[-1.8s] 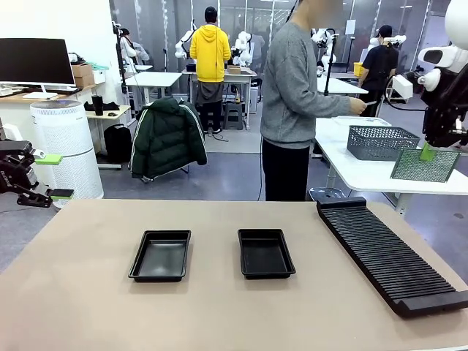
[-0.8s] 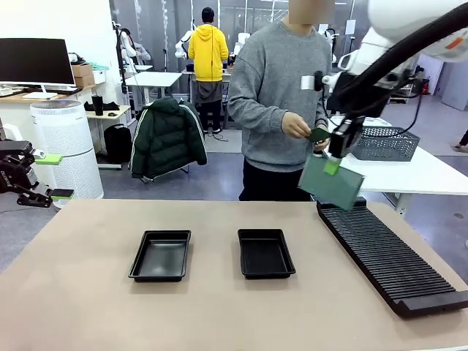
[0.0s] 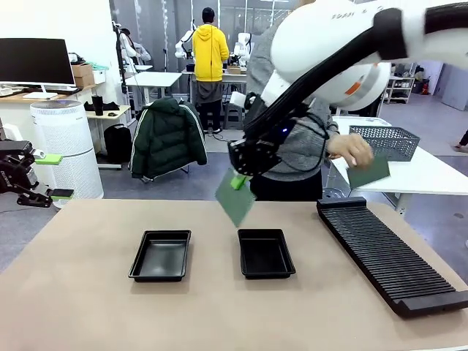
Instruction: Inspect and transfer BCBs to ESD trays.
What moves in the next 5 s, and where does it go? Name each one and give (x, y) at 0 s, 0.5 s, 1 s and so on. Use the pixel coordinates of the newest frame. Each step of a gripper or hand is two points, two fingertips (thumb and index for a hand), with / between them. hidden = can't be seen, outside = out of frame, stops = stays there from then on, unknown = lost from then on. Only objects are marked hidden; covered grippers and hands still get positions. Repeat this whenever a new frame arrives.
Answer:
green circuit board: (235, 197) (207, 203) (186, 212) (171, 218) (161, 225) (157, 228) (158, 228) (157, 234) (154, 243) (152, 249) (152, 253)
green circuit board: (368, 172) (386, 223) (383, 240) stops
hand on the left: (361, 160)/(369, 164) (382, 212)/(378, 216) (380, 228)/(375, 233) (380, 229)/(377, 235) (373, 221)/(385, 224) (354, 191)/(363, 195) (325, 148)/(322, 154) outside outside outside outside
hand on the right: (333, 150)/(330, 157) (338, 146)/(342, 152) (337, 150)/(340, 157) (337, 150)/(340, 157) (334, 149)/(337, 154) (331, 151)/(334, 157) (328, 156)/(329, 165) outside outside outside outside
robot's right gripper: (236, 187)/(235, 187) (209, 190)/(209, 190) (189, 199)/(188, 199) (173, 206)/(172, 206) (162, 217)/(162, 216) (162, 216)/(162, 216) (162, 216)/(162, 216) (161, 220)/(160, 220) (161, 231)/(160, 231) (160, 235)/(160, 235) (162, 239)/(161, 239)

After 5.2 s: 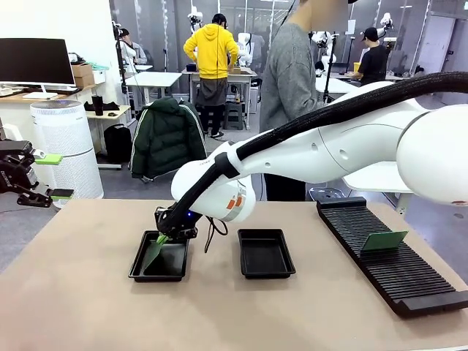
green circuit board: (152, 254) (157, 257) (162, 260) stops
robot's left gripper: (60, 162)/(72, 193) (60, 162)/(72, 193) (60, 162)/(72, 193) (60, 162)/(72, 193) (60, 162)/(72, 193) (60, 162)/(72, 193) (60, 162)/(72, 193) (68, 162)/(77, 192) (93, 168)/(90, 194) (130, 183)/(114, 203) (149, 206)/(126, 221)
robot's right gripper: (161, 240)/(160, 240) (168, 245)/(158, 239) (179, 244)/(158, 234) (186, 239)/(155, 230) (185, 237)/(155, 228) (185, 238)/(155, 228) (185, 238)/(155, 228) (186, 236)/(155, 226) (204, 226)/(173, 214) (221, 223)/(190, 207) (239, 219)/(209, 202)

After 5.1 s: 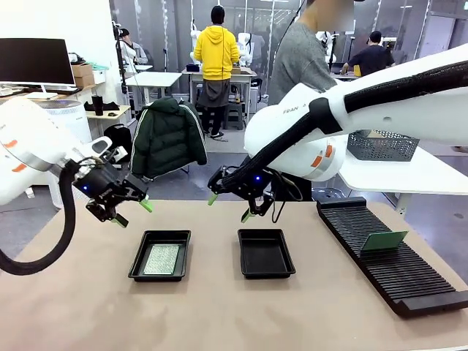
robot's left gripper: (151, 211)/(127, 224) (154, 229)/(127, 236) (152, 241)/(123, 244) (153, 248)/(124, 248) (154, 248)/(124, 247) (152, 249)/(122, 248) (149, 255)/(122, 253) (149, 256)/(128, 255) (145, 256)/(132, 254) (143, 255)/(137, 255) (141, 254)/(140, 254)
robot's right gripper: (242, 219)/(212, 202) (247, 221)/(217, 205) (247, 224)/(218, 209) (249, 229)/(219, 214) stops

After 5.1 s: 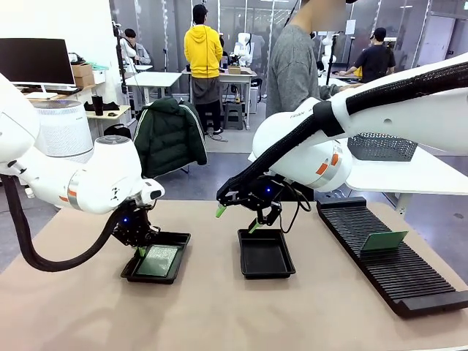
green circuit board: (157, 261) (154, 262) (137, 262) (108, 262) (82, 263) (71, 263) (67, 264) stops
black plastic tray: (156, 257) (154, 258) (135, 259) (105, 258) (77, 258) (65, 259) (61, 259) stops
robot's left gripper: (141, 254)/(140, 254) (139, 255)/(138, 255) (120, 256)/(119, 256) (90, 254)/(89, 254) (60, 255)/(59, 255) (46, 255)/(45, 255) (46, 256)/(45, 256) (53, 255)/(37, 256) (56, 252)/(35, 252) (54, 234)/(22, 234) (46, 221)/(11, 221)

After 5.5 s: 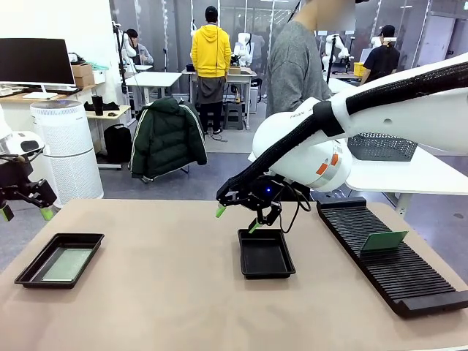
hand on the left: outside outside outside outside outside (379, 137)/(384, 137) (380, 132)/(384, 134) (381, 125)/(385, 127) (382, 118)/(385, 121) (377, 113)/(380, 117) (367, 110)/(370, 116)
robot's right gripper: (248, 229)/(219, 214) (248, 229)/(219, 214) (248, 229)/(219, 214) (260, 212)/(229, 198) (310, 182)/(275, 173) (383, 167)/(349, 165) (430, 168)/(402, 170) (452, 172)/(427, 176) (450, 172)/(425, 175) (444, 174)/(422, 181) (420, 184)/(420, 206)

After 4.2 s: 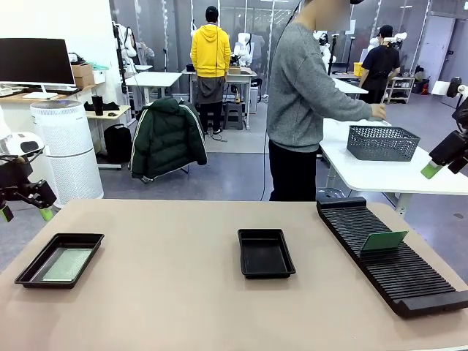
hand on the left: (382, 115)/(385, 118) (373, 112)/(376, 117) (363, 109)/(366, 115) (357, 107)/(360, 114) (355, 106)/(358, 113) (352, 101)/(359, 109) (355, 97)/(363, 105) (357, 94)/(366, 100) (361, 94)/(366, 102) (366, 97)/(367, 104) (372, 103)/(374, 108)
hand on the right: outside outside outside (364, 85)/(365, 92) (365, 86)/(367, 92) (365, 87)/(367, 93) (361, 88)/(364, 93) (358, 89)/(361, 94) (354, 90)/(356, 96) (350, 92)/(352, 97) (348, 93)/(351, 97)
robot's right gripper: (450, 172)/(425, 175) (434, 178)/(419, 191) (413, 186)/(421, 211) (395, 196)/(412, 222) (386, 206)/(404, 230) (383, 213)/(400, 236) (381, 221)/(396, 241) (381, 227)/(391, 241) (381, 230)/(386, 237) (382, 234)/(383, 235) (383, 234)/(384, 235)

